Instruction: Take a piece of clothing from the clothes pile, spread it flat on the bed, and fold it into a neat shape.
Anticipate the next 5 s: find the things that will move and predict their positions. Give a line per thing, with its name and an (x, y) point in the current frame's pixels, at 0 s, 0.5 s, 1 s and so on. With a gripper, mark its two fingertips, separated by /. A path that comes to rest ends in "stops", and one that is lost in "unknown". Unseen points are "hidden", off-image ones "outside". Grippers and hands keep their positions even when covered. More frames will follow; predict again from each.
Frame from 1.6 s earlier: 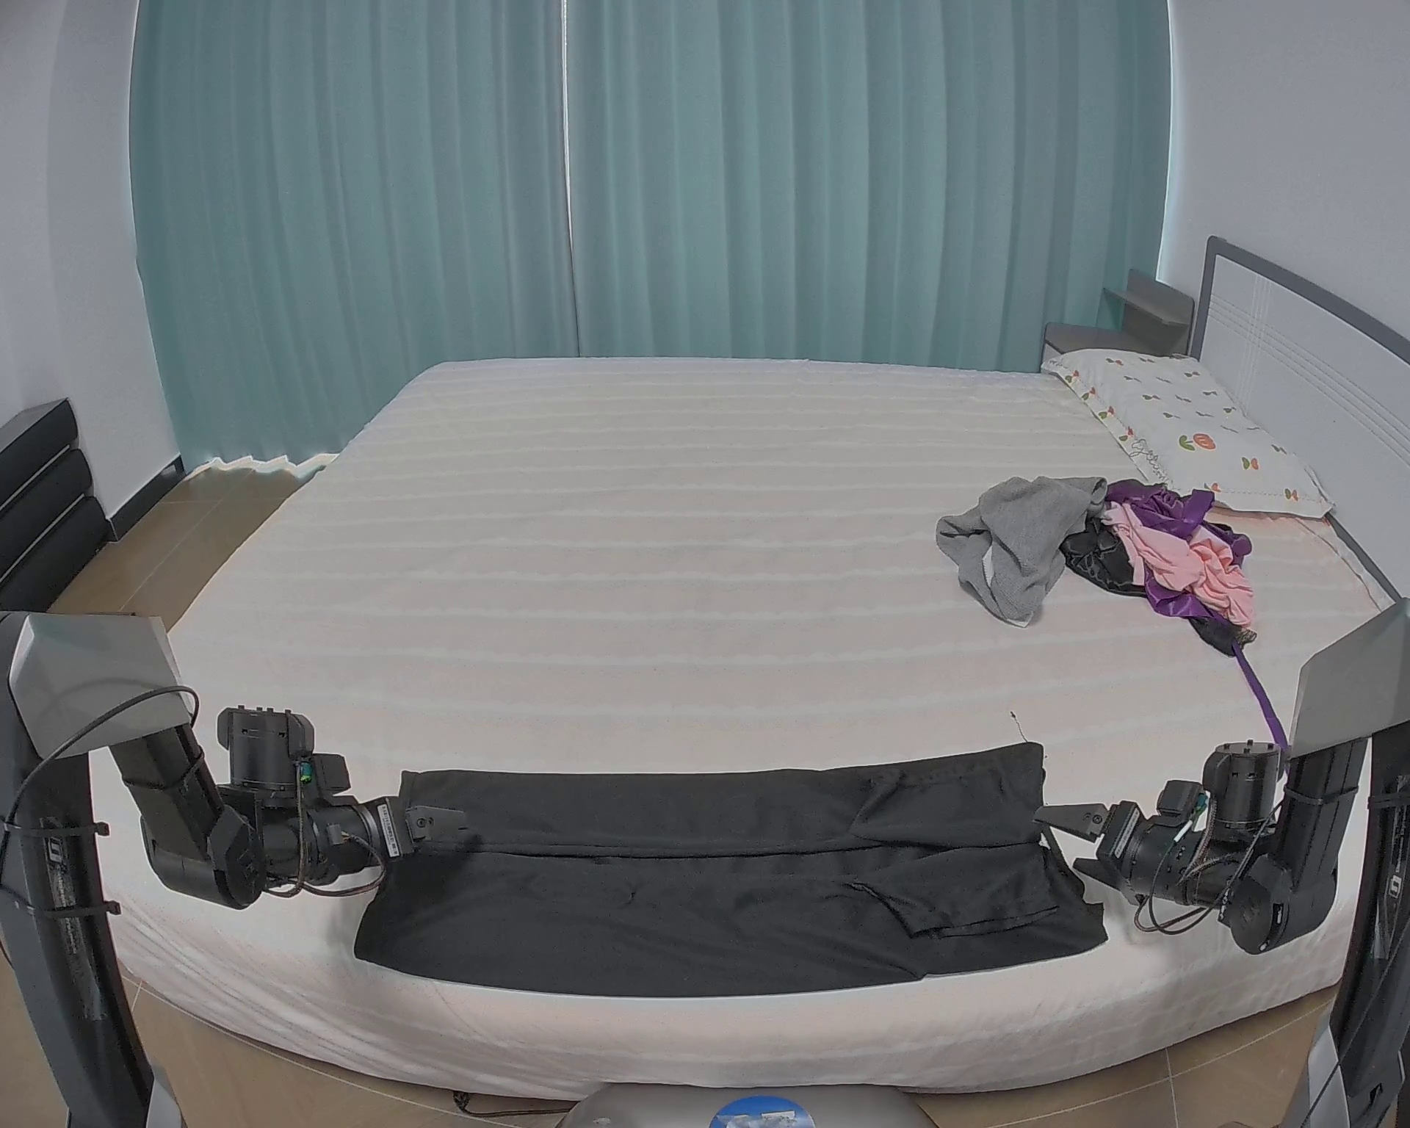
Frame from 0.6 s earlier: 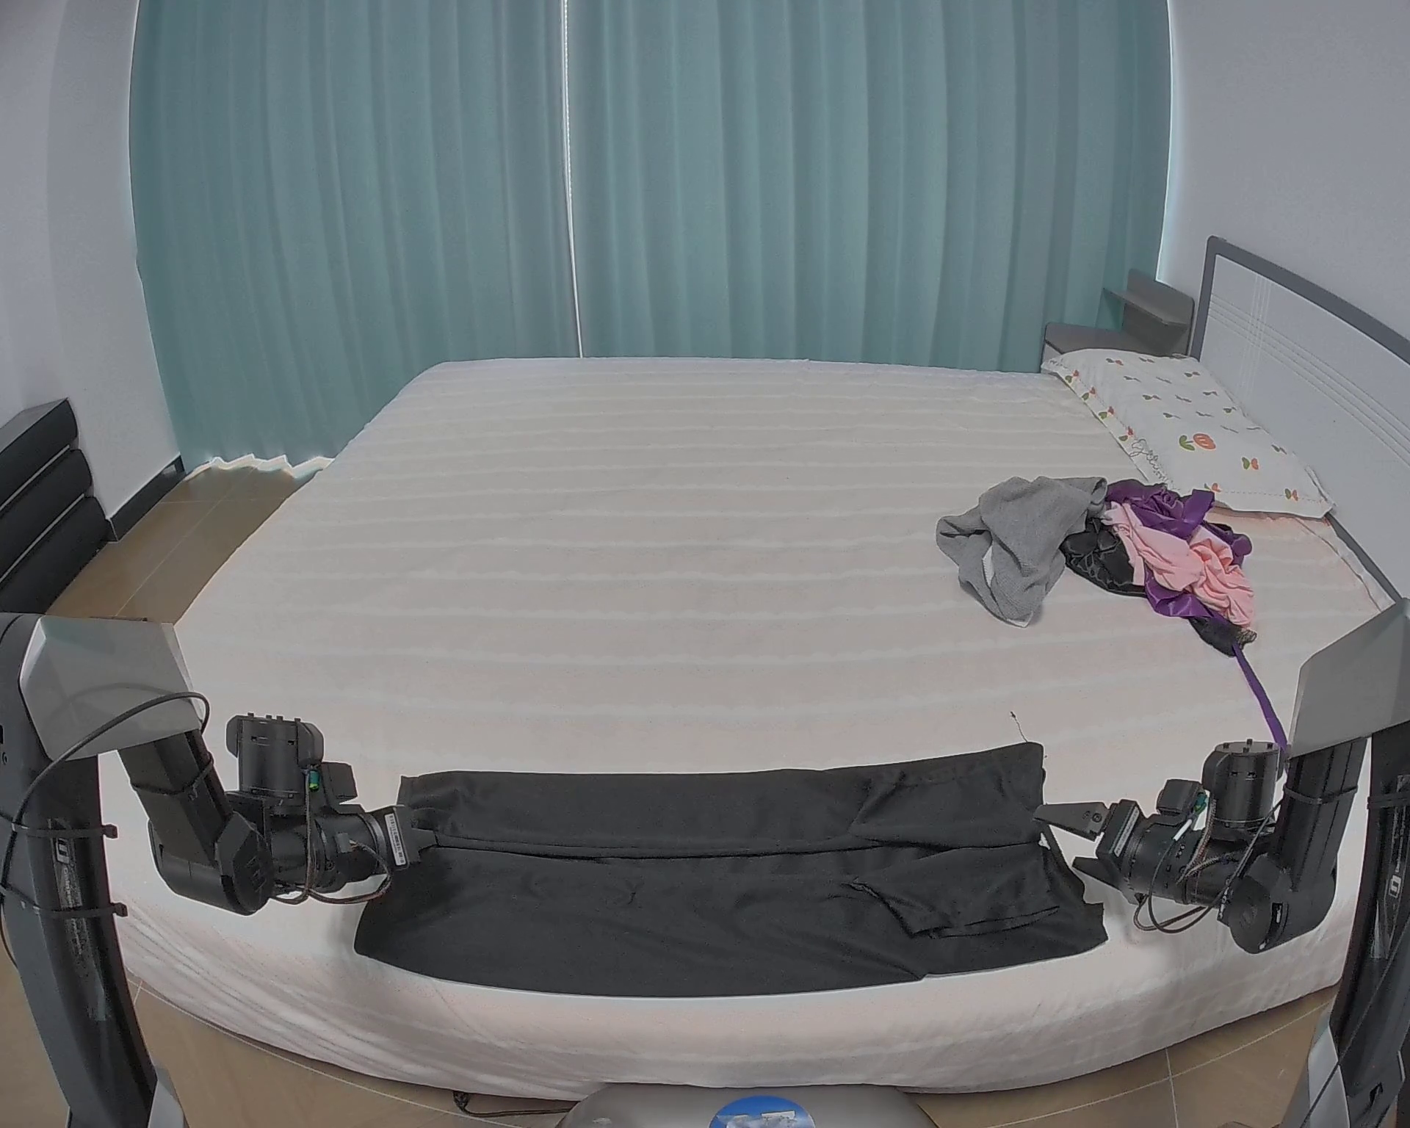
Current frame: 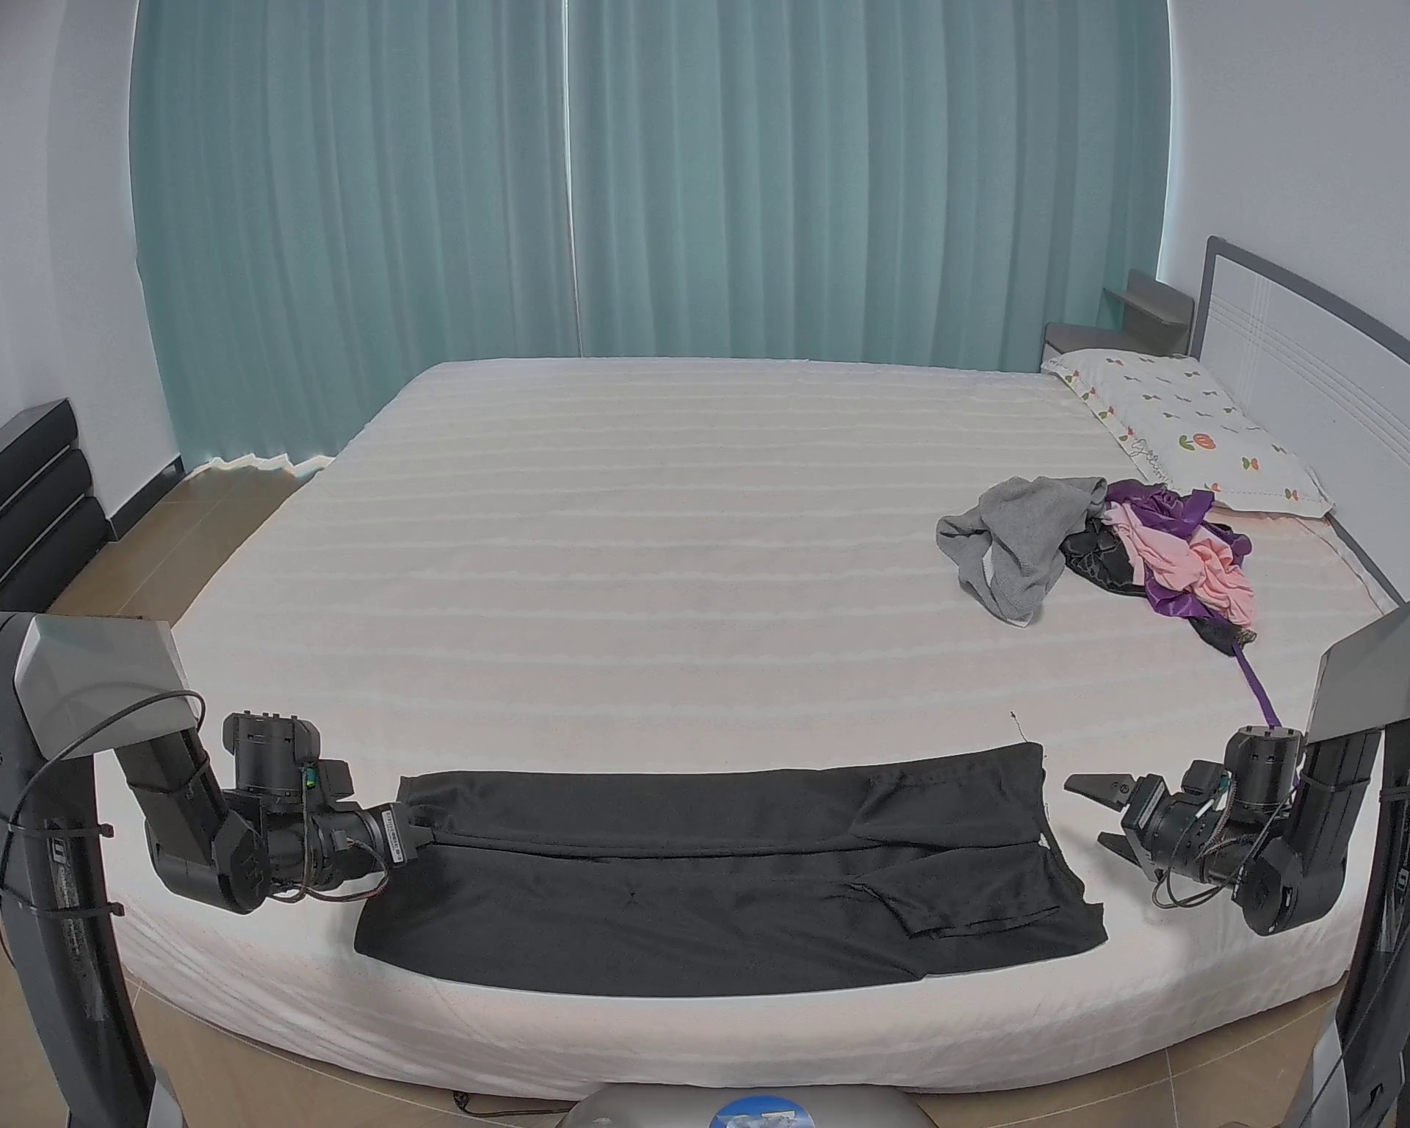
black trousers: (736, 877) (729, 864) (722, 851) (699, 844) (650, 844) (598, 846) (557, 855) (546, 866) (546, 866) (579, 865) (661, 865)
robot's left gripper: (423, 838)/(429, 836) (425, 828)/(430, 826) (434, 801)/(439, 798) (451, 778)/(456, 775) (487, 780)/(493, 777) (559, 776)/(566, 773) (624, 764)/(631, 761) (622, 785)/(700, 751) (593, 765)/(685, 707) (526, 791)/(594, 719) (473, 823)/(528, 748)
robot's right gripper: (1068, 787)/(1101, 840) (1069, 786)/(1100, 839) (1069, 786)/(1100, 840) (1069, 787)/(1100, 841) (1069, 789)/(1100, 842) (1067, 790)/(1099, 843) (1067, 790)/(1099, 843) (1066, 791)/(1098, 844) (1066, 792)/(1098, 845) (1057, 798)/(1092, 850) (1010, 802)/(1061, 848)

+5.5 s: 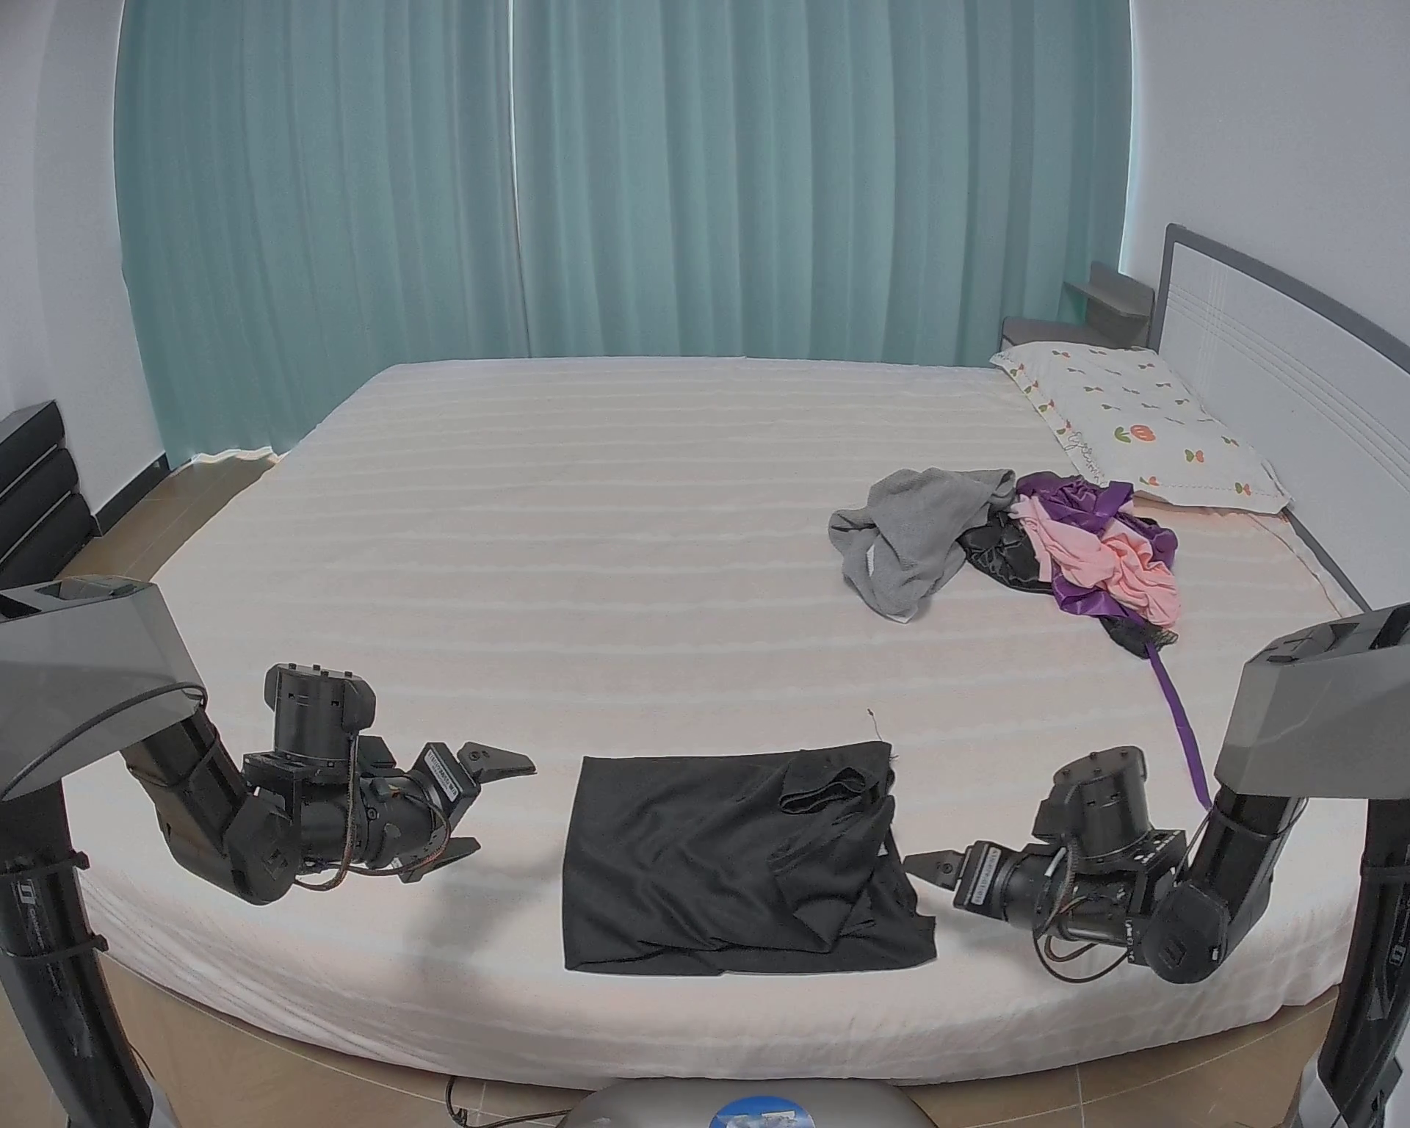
black trousers: (743, 864) (771, 867) (800, 871) (828, 875) stops
robot's right gripper: (912, 865)/(991, 893) (843, 869)/(944, 878) (896, 867)/(998, 865) (992, 888)/(1084, 897) (970, 881)/(1046, 902) (985, 885)/(1040, 903) (1030, 923)/(1034, 924) (1003, 909)/(1068, 919) (919, 827)/(990, 849) (815, 821)/(895, 846) (891, 734)/(965, 770)

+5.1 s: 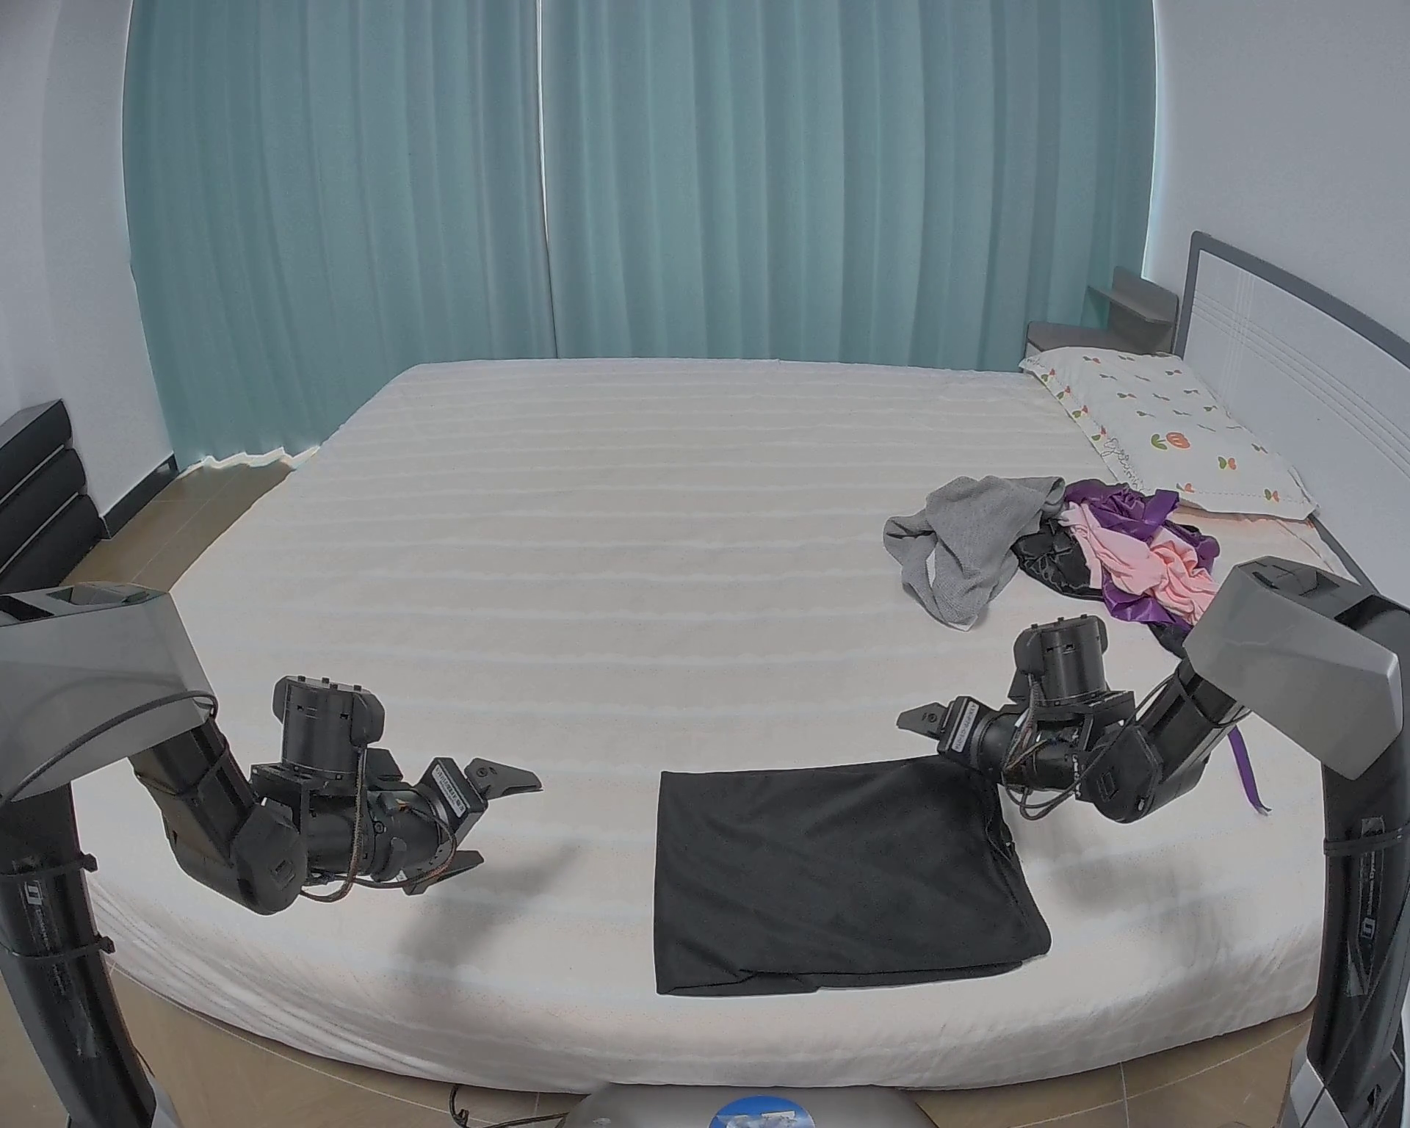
black trousers: (839, 877) (829, 878) (809, 881) (784, 890) stops
robot's left gripper: (480, 856)/(537, 786) (481, 850)/(537, 779) (492, 840)/(552, 771) (557, 804)/(625, 742) (571, 800)/(645, 749) (611, 786)/(638, 767) (611, 782)/(615, 779) (609, 783)/(614, 780) (605, 782)/(610, 779) (574, 802)/(644, 756) (540, 845)/(604, 779)
robot's right gripper: (903, 726)/(975, 764) (930, 712)/(993, 752) (942, 733)/(1003, 773) (931, 743)/(993, 782) (921, 745)/(981, 785) (917, 746)/(977, 786) (918, 763)/(971, 797) (946, 779)/(949, 782) (960, 774)/(963, 776) (931, 759)/(980, 794) (948, 814)/(1006, 857)

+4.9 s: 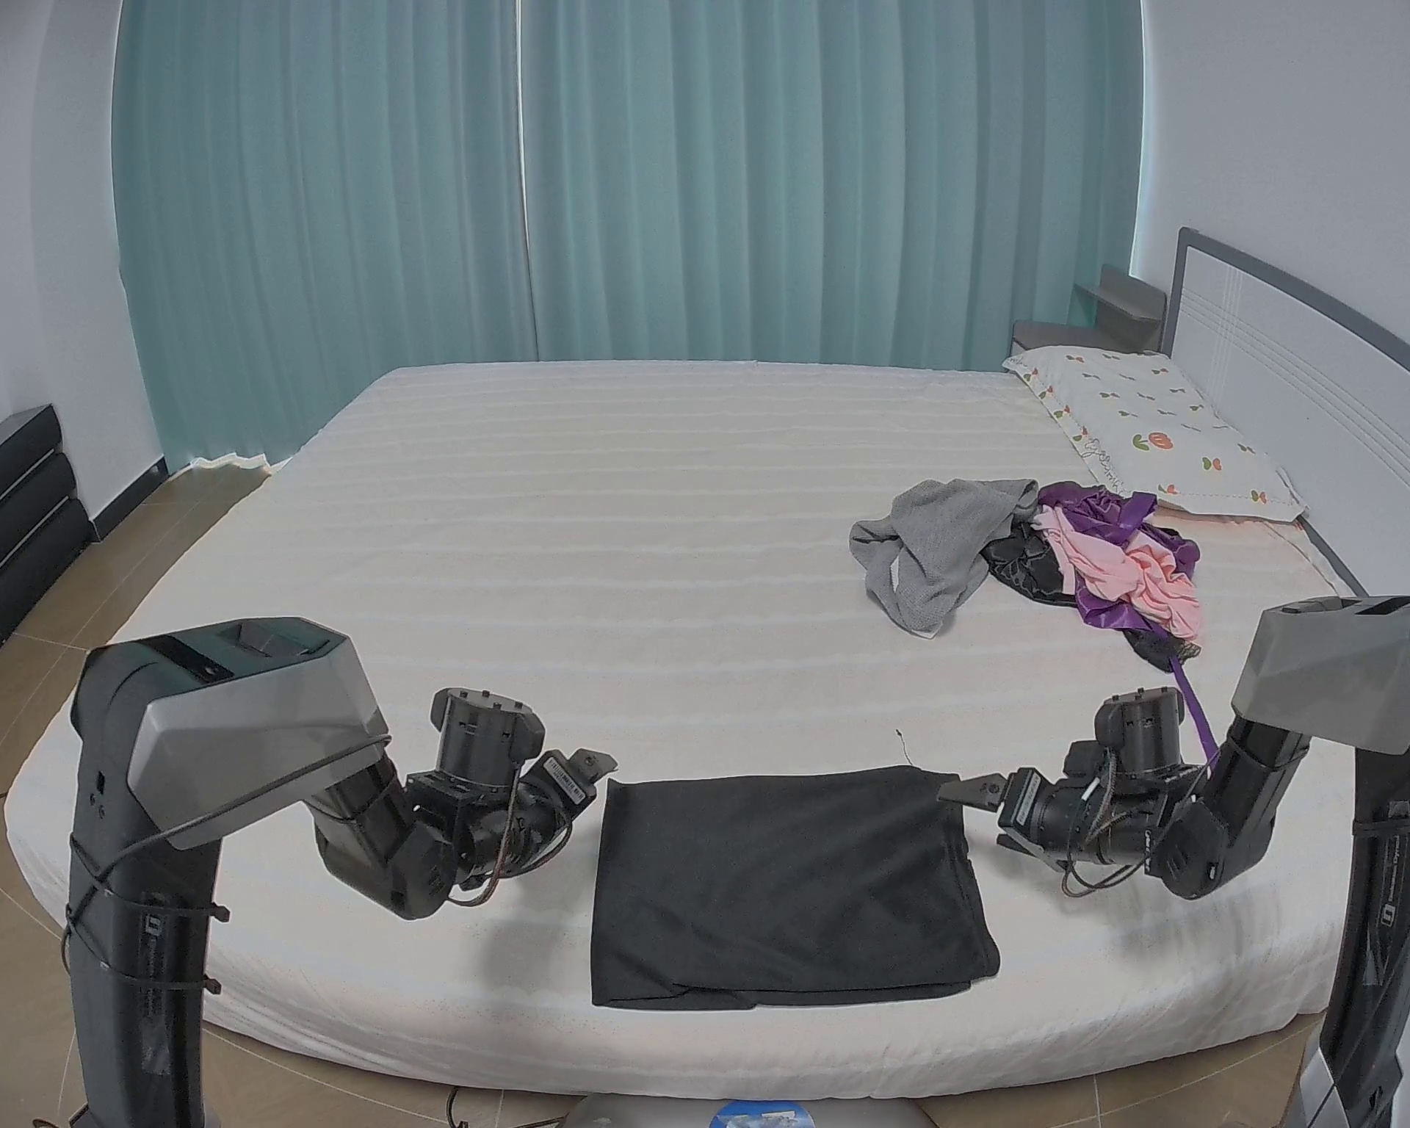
robot's left gripper: (547, 831)/(611, 766) (522, 861)/(579, 788) (520, 863)/(577, 790) (520, 863)/(577, 790) (520, 863)/(577, 790) (520, 862)/(577, 790) (521, 859)/(578, 786) (522, 858)/(580, 786) (523, 860)/(581, 788) stops
robot's right gripper: (943, 797)/(1000, 840) (951, 888)/(1010, 922) (952, 925)/(1003, 948) (992, 954)/(996, 955) (1003, 955)/(1007, 956) (966, 916)/(1030, 932) (935, 776)/(987, 819) (917, 750)/(965, 796) (947, 774)/(949, 777) (959, 766)/(961, 769) (961, 767)/(964, 770)

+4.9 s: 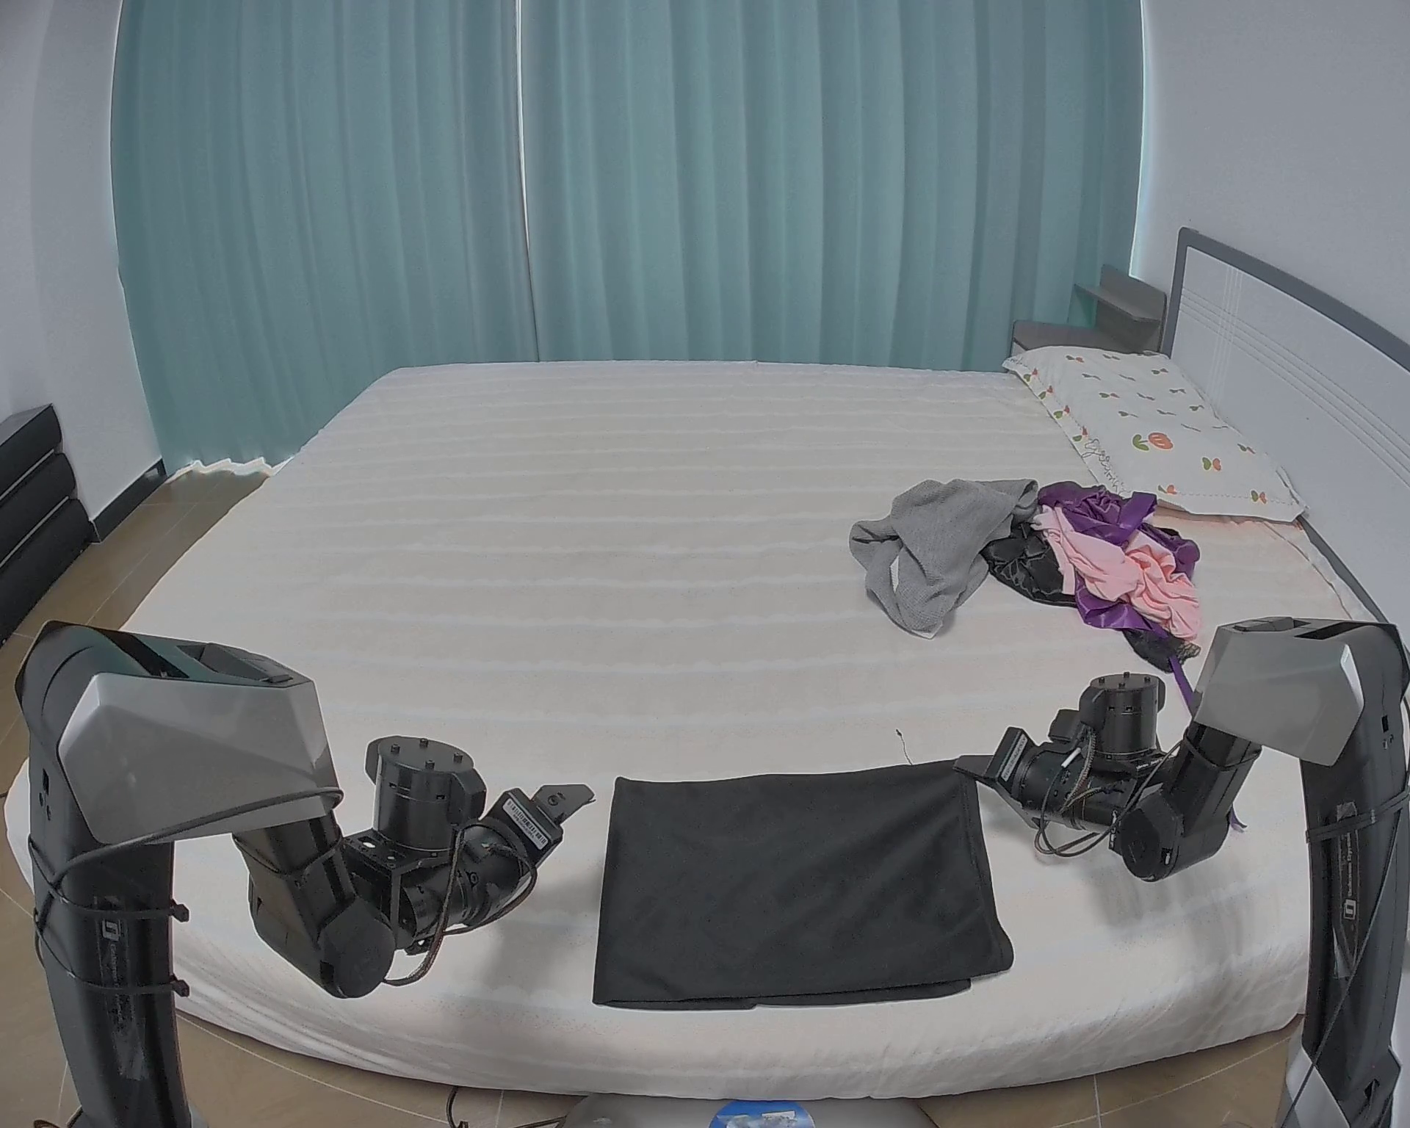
black trousers: (795, 888) (795, 890) (794, 879) (785, 863) (763, 867) (742, 872) stops
robot's left gripper: (526, 864)/(586, 796) (525, 864)/(586, 796) (526, 865)/(587, 797) (537, 845)/(596, 775) (539, 841)/(601, 774) (532, 851)/(602, 796) (541, 854)/(615, 806) (555, 848)/(606, 815) (573, 833)/(578, 830) stops
robot's right gripper: (961, 766)/(964, 769) (944, 750)/(985, 791) (975, 764)/(1017, 821) (973, 769)/(1015, 824) (973, 771)/(1014, 825) (971, 782)/(1013, 836) stops

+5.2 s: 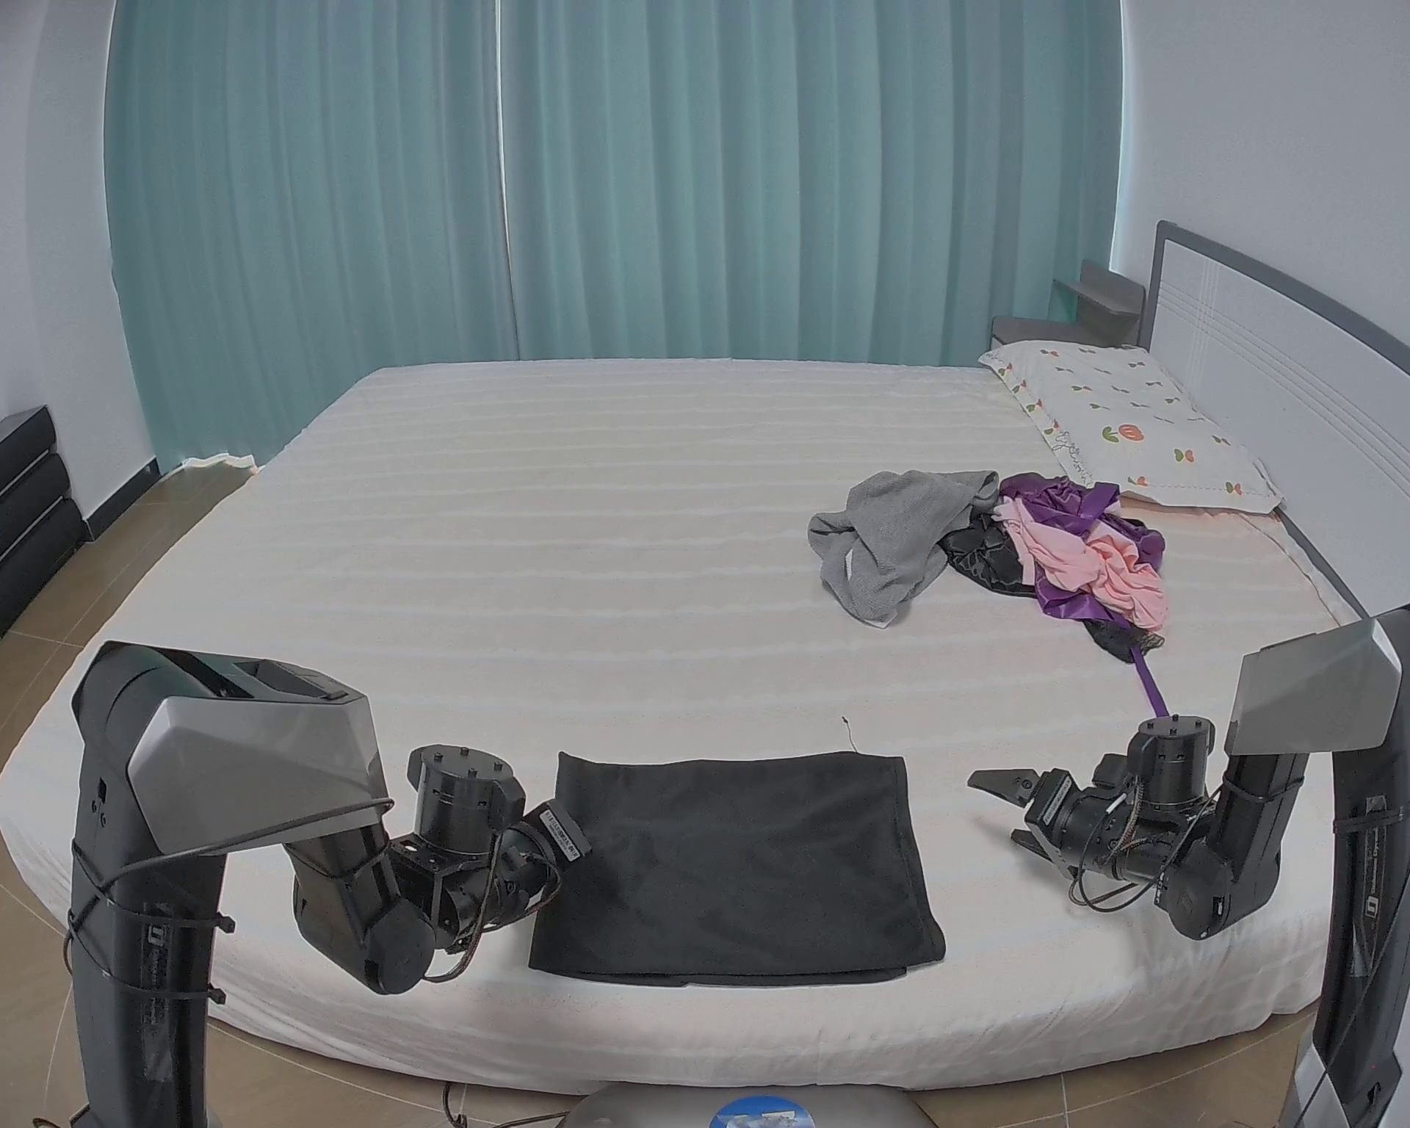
robot's left gripper: (564, 831)/(568, 828) (559, 833)/(564, 830) (555, 831)/(559, 828) (551, 830)/(555, 826) (549, 833)/(553, 830) (549, 847)/(557, 841) (515, 873)/(586, 816) (494, 873)/(562, 814) (456, 852)/(525, 794) (338, 779)/(413, 718) (186, 729)/(268, 676)
robot's right gripper: (972, 783)/(1014, 837) (971, 783)/(1013, 837) (967, 786)/(1010, 840) (968, 786)/(1010, 839) (968, 785)/(1010, 839) (968, 786)/(1010, 839) (968, 787)/(1011, 841) (963, 801)/(1007, 853) (989, 824)/(1037, 874) (1104, 723)/(1154, 767) (1229, 759)/(1280, 773)

